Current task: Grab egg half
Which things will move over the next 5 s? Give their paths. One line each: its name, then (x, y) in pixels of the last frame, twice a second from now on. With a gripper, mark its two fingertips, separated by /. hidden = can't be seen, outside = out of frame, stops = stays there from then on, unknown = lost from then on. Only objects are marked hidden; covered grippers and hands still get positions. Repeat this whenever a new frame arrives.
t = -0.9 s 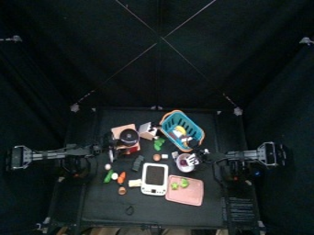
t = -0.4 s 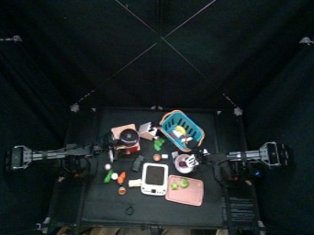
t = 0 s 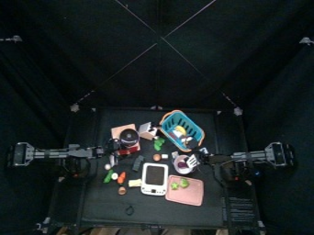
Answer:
robot's left gripper: (131, 152)/(131, 162) (130, 168)/(128, 178) (124, 174)/(123, 183) (111, 164)/(113, 173) (109, 162)/(113, 170) (115, 170)/(116, 181) (117, 171)/(117, 182) stops
robot's right gripper: (180, 161)/(187, 155) (172, 167)/(174, 158) (165, 169)/(167, 159) stops

